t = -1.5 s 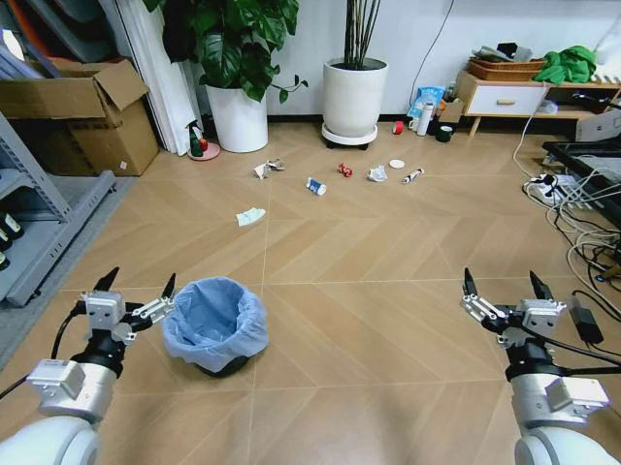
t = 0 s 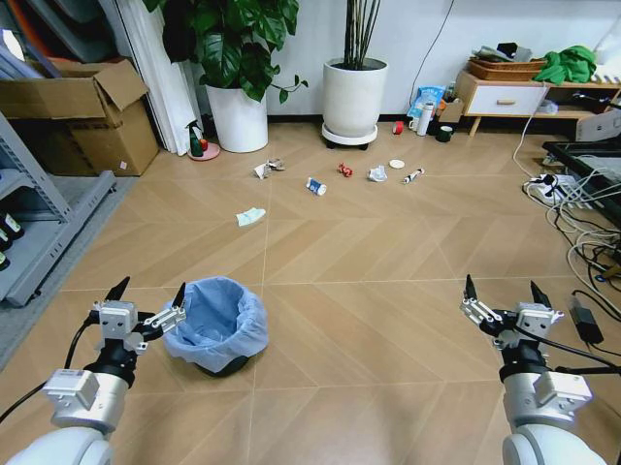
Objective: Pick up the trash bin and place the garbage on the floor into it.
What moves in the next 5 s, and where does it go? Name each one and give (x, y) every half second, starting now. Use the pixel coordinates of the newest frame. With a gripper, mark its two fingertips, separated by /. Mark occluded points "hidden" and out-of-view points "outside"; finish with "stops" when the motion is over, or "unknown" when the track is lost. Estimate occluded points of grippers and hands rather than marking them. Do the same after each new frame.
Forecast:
trash bin with blue liner: (214, 325) (214, 325) (214, 325) (214, 325) (214, 325) (213, 325) (210, 319) (203, 304) (206, 300) (210, 306) (214, 309)
pale blue face mask: (250, 216) (250, 216) (250, 216) (250, 216) (250, 216) (250, 216) (250, 216) (250, 216) (250, 216) (250, 222) (252, 231)
blue and white carton: (316, 186) (316, 186) (316, 186) (316, 186) (316, 186) (316, 186) (316, 186) (316, 186) (316, 186) (318, 191) (322, 198)
robot's left gripper: (131, 282)/(181, 287) (147, 290)/(191, 294) (148, 306)/(187, 306) (164, 296)/(197, 295) (157, 304)/(189, 304) (169, 308)/(184, 309) (177, 309)/(177, 309) (162, 303)/(162, 302) (162, 296)/(162, 296) (166, 304)/(166, 304) (170, 306)/(170, 306)
robot's right gripper: (527, 283)/(472, 278) (520, 285)/(467, 280) (499, 295)/(449, 292) (488, 306)/(441, 302) (485, 308)/(439, 303) (480, 308)/(434, 304) (481, 306)/(435, 303) (489, 303)/(442, 298) (502, 300)/(453, 295) stops

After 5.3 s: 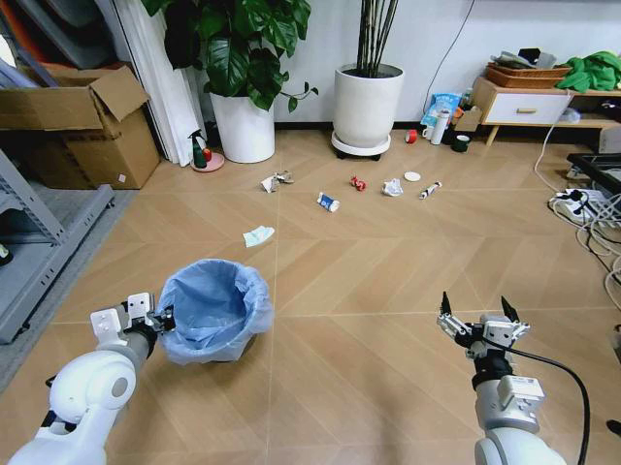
trash bin with blue liner: (215, 311) (217, 312) (219, 313) (221, 314) (222, 314) (222, 315) (221, 315) (221, 316) (225, 315) (226, 317) (225, 321)
pale blue face mask: (258, 236) (266, 247) (274, 258) (282, 268) (297, 286) (313, 305) (330, 326) (344, 343) (350, 353) stops
crumpled brown and white paper: (277, 181) (283, 188) (290, 195) (297, 201) (310, 212) (323, 224) (338, 236) (350, 246) (355, 251) stops
blue and white carton: (328, 201) (337, 210) (347, 219) (356, 228) (373, 242) (392, 256) (412, 272) (427, 284) (434, 290) stops
robot's left gripper: (171, 308)/(171, 308) (174, 308)/(174, 308) (175, 309)/(176, 309) (177, 310)/(177, 310) (177, 310)/(177, 310) (177, 311)/(177, 311) (177, 310)/(177, 310) (177, 312)/(177, 311) (177, 314)/(178, 314) (185, 310)/(185, 310) (179, 316)/(179, 316)
robot's right gripper: (497, 298)/(447, 295) (496, 299)/(446, 296) (493, 300)/(443, 298) (492, 300)/(443, 298) (492, 300)/(442, 299) (491, 300)/(441, 299) (488, 301)/(439, 301) (487, 303)/(438, 302) (474, 315)/(429, 314) (428, 327)/(394, 332) (378, 325)/(352, 334)

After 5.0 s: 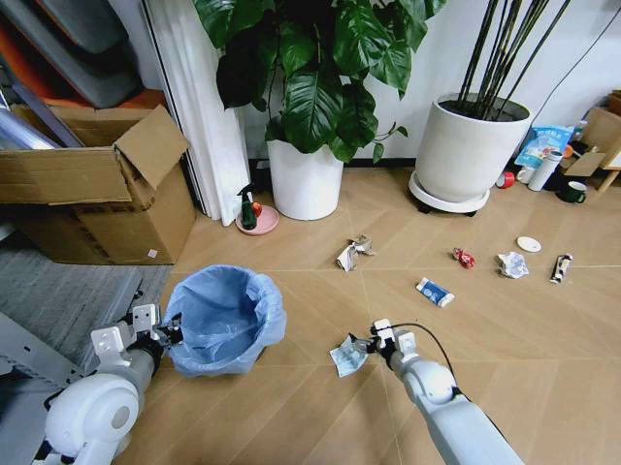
trash bin with blue liner: (225, 321) (220, 319) (219, 318) (221, 319) (224, 320) (227, 321) (237, 319) (247, 316) stops
pale blue face mask: (350, 355) (350, 355) (349, 353) (348, 343) (353, 309) (357, 274) (305, 264) (239, 260) (236, 295) (253, 325) (254, 324)
robot's left gripper: (179, 316)/(179, 316) (172, 315)/(172, 315) (172, 315)/(173, 314) (173, 315)/(174, 315) (174, 315)/(174, 314) (180, 316)/(180, 316) (202, 302)/(202, 302) stops
robot's right gripper: (378, 325)/(352, 334) (363, 341)/(339, 350) (363, 350)/(341, 359) (354, 351)/(343, 355) (351, 351)/(351, 351) (361, 290)/(361, 290) (330, 229)/(330, 229) (241, 268)/(241, 268) (249, 293)/(237, 299) (263, 285)/(233, 300) (305, 242)/(272, 253)

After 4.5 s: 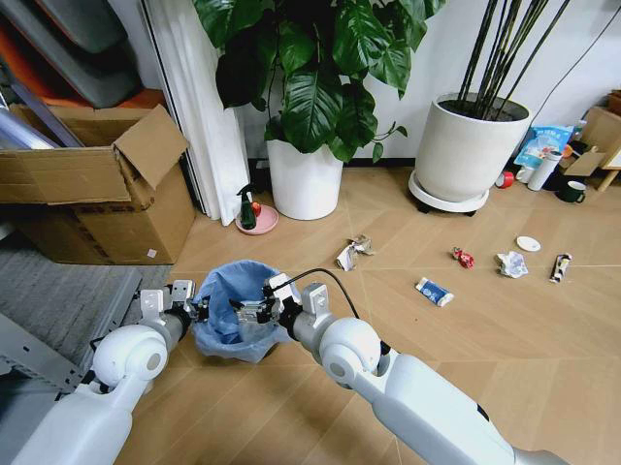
trash bin with blue liner: (245, 311) (245, 312) (245, 312) (246, 313) (246, 314) (246, 315) (248, 318) (247, 323) (233, 320) (221, 320) (223, 322)
pale blue face mask: (253, 325) (254, 324) (255, 324) (255, 324) (255, 325) (257, 325) (258, 329) (257, 334) (243, 329) (233, 329) (234, 331)
crumpled brown and white paper: (355, 252) (355, 253) (355, 255) (356, 260) (360, 281) (363, 311) (363, 324) (346, 330) (333, 329) stops
blue and white carton: (435, 292) (435, 293) (436, 295) (438, 301) (449, 329) (467, 368) (472, 385) hidden hidden hidden (433, 393)
robot's left gripper: (208, 298)/(208, 298) (206, 302)/(206, 302) (204, 303)/(205, 303) (204, 303)/(205, 303) (205, 304)/(205, 304) (206, 304)/(206, 304) (206, 307)/(206, 307) (207, 313)/(207, 313) (195, 309)/(195, 309) (180, 308)/(180, 308) (184, 309)/(184, 309)
robot's right gripper: (263, 285)/(233, 300) (305, 242)/(272, 253) (385, 265)/(352, 268) (391, 277)/(358, 278) (386, 281)/(353, 283) (390, 284)/(358, 285) (388, 290)/(355, 292) (386, 296)/(354, 298) (388, 305)/(357, 308) (362, 315)/(335, 320) (353, 317)/(328, 322)

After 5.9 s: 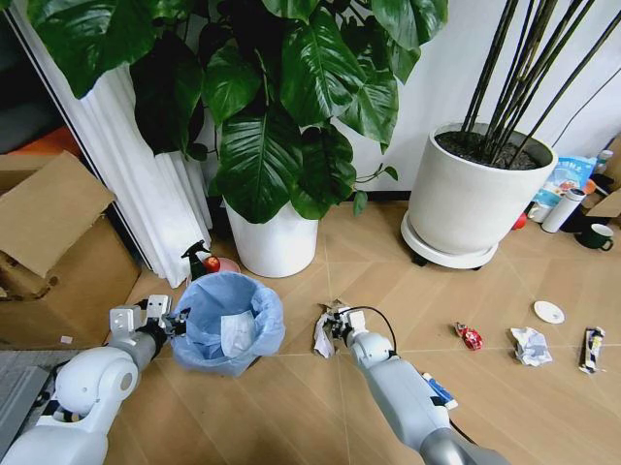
trash bin with blue liner: (228, 324) (230, 324) (233, 326) (245, 328) (258, 328) (259, 328) (256, 326) stops
pale blue face mask: (238, 333) (240, 333) (242, 337) (255, 340) (268, 340) (270, 339) (266, 337) stops
crumpled brown and white paper: (331, 328) (337, 327) (340, 295) (315, 254) (283, 259) (265, 289) (256, 315) (249, 336) stops
robot's left gripper: (188, 310)/(188, 310) (190, 310)/(191, 310) (193, 313)/(193, 313) (207, 313)/(208, 313) (225, 313)/(225, 313) (225, 307)/(225, 307) (220, 306)/(220, 306) stops
robot's right gripper: (336, 322)/(333, 322) (342, 317)/(342, 317) (341, 289)/(341, 289) (326, 241)/(326, 242) (280, 236)/(280, 236) (269, 281)/(264, 284) (287, 263)/(263, 275) (392, 271)/(360, 283) (429, 345)/(402, 355) (434, 376)/(409, 384) (420, 382)/(408, 385)

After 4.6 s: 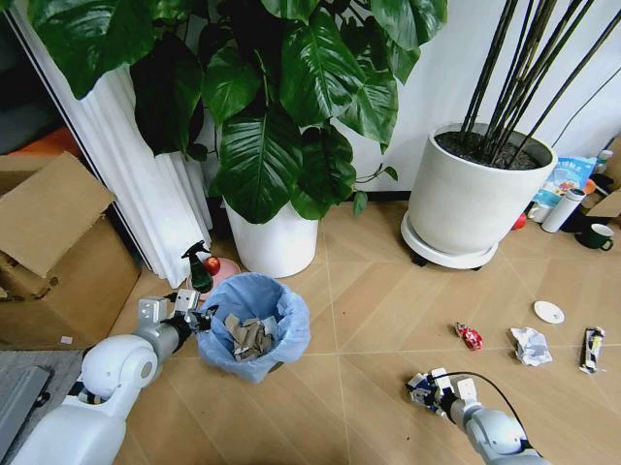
blue and white carton: (431, 393) (427, 392) (426, 391) (400, 306) (333, 254) (249, 272) (241, 311) (250, 333) stops
robot's right gripper: (431, 379)/(407, 386) (419, 383)/(410, 385) (416, 378)/(414, 379) (415, 290)/(413, 290) (316, 232)/(315, 233) (233, 269)/(232, 270) (236, 272)/(220, 282) (258, 260)/(225, 280) (343, 251)/(312, 264) (368, 252)/(336, 261) (371, 258)/(339, 266)

